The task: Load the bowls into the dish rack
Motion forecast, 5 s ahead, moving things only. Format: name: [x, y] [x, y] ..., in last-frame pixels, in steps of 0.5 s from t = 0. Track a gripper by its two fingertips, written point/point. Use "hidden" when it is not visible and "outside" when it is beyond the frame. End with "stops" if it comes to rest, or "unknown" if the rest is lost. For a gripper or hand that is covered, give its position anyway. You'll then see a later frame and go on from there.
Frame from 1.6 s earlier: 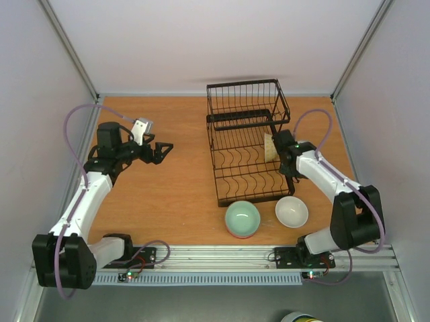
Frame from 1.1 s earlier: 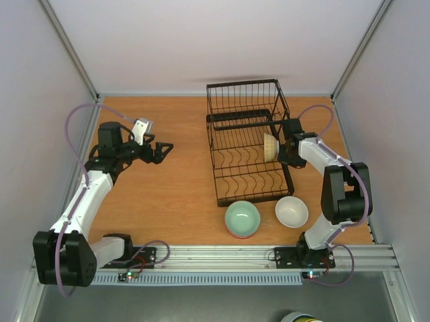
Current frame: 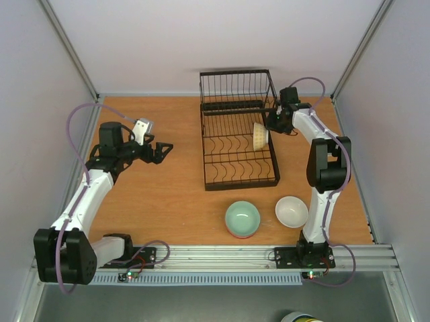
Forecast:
black wire dish rack: [239, 130] [234, 127] [228, 125] stops
yellow checked bowl: [261, 136] [256, 133] [251, 130] stops
mint green bowl: [243, 218] [243, 218] [243, 218] [243, 218] [243, 218] [243, 218] [243, 218] [241, 216] [242, 212] [224, 186] [200, 170]
robot's left gripper: [154, 135]/[172, 145] [154, 135]/[172, 145] [154, 135]/[172, 145] [151, 133]/[170, 143] [148, 132]/[168, 142] [147, 132]/[167, 142] [147, 132]/[167, 142] [147, 132]/[167, 142] [150, 134]/[169, 145] [164, 140]/[176, 152] [173, 150]/[182, 162]
robot's right gripper: [267, 121]/[267, 121] [260, 115]/[260, 115] [259, 119]/[265, 119] [266, 129]/[291, 134] [268, 165]/[276, 166] [247, 202]/[255, 200] [246, 210]/[252, 207] [249, 207]/[250, 207] [249, 203]/[250, 202] [231, 173]/[232, 173] [202, 156]/[203, 155]

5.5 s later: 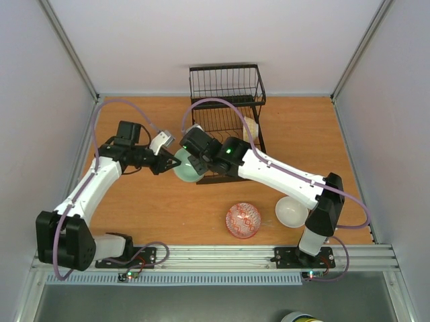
mint green bowl: [189, 165] [187, 169] [188, 177] [188, 178] [186, 177] [206, 153] hidden hidden hidden hidden hidden
robot's left gripper: [179, 159]/[181, 161] [179, 161]/[180, 161] [183, 165]/[183, 165] [182, 167]/[182, 168] [181, 166]/[181, 167] [176, 152]/[183, 168] [171, 147]/[182, 162] stops
robot's right gripper: [193, 150]/[194, 149] [187, 157]/[193, 152] [189, 173]/[201, 157] [188, 184]/[197, 169] [187, 186]/[192, 175] [191, 167]/[205, 157] [204, 142]/[220, 130] [215, 135]/[230, 124] [218, 135]/[232, 124] [217, 134]/[232, 123] [215, 136]/[229, 126]

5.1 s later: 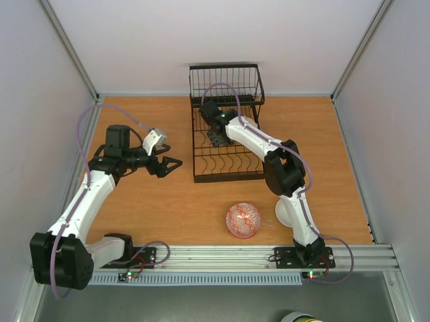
blue zigzag bowl with red patterned interior: [243, 219] [243, 219] [243, 219] [243, 219] [243, 219] [243, 219] [243, 219] [243, 219] [243, 219] [243, 216] [235, 200]
robot's right gripper: [214, 136]/[229, 126] [217, 141]/[236, 129] [225, 135]/[247, 125] [243, 156]/[260, 152] [244, 195]/[255, 192] [244, 204]/[250, 202] [247, 212]/[255, 209] [247, 216]/[254, 214] [249, 216]/[250, 215] [249, 208]/[249, 208] [243, 186]/[243, 186]

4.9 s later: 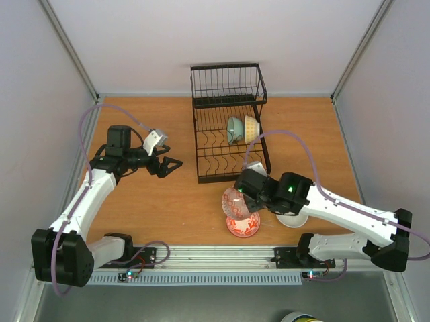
blue zigzag bowl with red patterned interior: [238, 203] [212, 179] [193, 164] [191, 164] [188, 168] [189, 174] [189, 177] [191, 172] [202, 148] hidden hidden
robot's left gripper: [171, 147]/[182, 162] [174, 152]/[184, 166] [176, 153]/[185, 167] [180, 160]/[182, 164] [180, 159]/[180, 159] [182, 163]/[182, 163] [182, 165]/[182, 165] [181, 164]/[181, 164] [172, 147]/[183, 163] [165, 142]/[180, 157] [165, 142]/[181, 158]
robot's right gripper: [245, 191]/[245, 191] [216, 160]/[216, 160] [194, 146]/[194, 146] [195, 149]/[195, 149] [191, 157]/[194, 154] [188, 176]/[205, 157] [183, 184]/[196, 166] [187, 179]/[195, 169] [194, 146]/[208, 137] [198, 136]/[209, 128] [208, 135]/[219, 126]

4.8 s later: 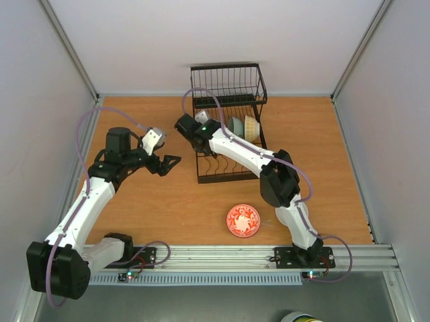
orange and white floral bowl: [243, 221] [243, 221] [243, 221] [243, 221] [243, 221] [243, 221] [243, 221] [243, 221] [243, 220] [237, 208] [213, 183]
robot's right gripper: [206, 135]/[217, 127] [209, 136]/[220, 128] [206, 135]/[217, 128] [206, 143]/[225, 132] [207, 135]/[227, 125] [230, 173]/[243, 167] [240, 205]/[248, 201] [245, 215]/[252, 212] [247, 214]/[248, 214] [248, 204]/[248, 204] [216, 172]/[216, 172]

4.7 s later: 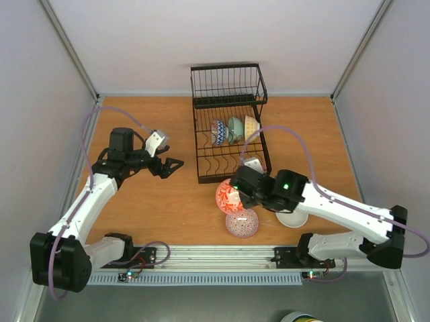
orange and white floral bowl: [232, 197] [196, 171] [188, 164] [184, 164] [184, 171] [183, 171] [181, 170] [193, 159] [202, 138] hidden hidden
robot's left gripper: [170, 146]/[183, 162] [172, 148]/[184, 164] [174, 151]/[184, 163] [177, 157]/[178, 158] [181, 162]/[181, 163] [180, 161]/[180, 162] [178, 161]/[179, 161] [173, 150]/[182, 162] [169, 146]/[181, 160] stops
robot's right gripper: [240, 188]/[240, 187] [200, 159]/[200, 159] [191, 148]/[191, 148] [188, 152]/[188, 151] [187, 164]/[205, 149] [181, 178]/[192, 166] [182, 177]/[188, 170] [188, 163]/[199, 156] [195, 144]/[209, 136] [196, 137]/[209, 128] [197, 136]/[208, 127]

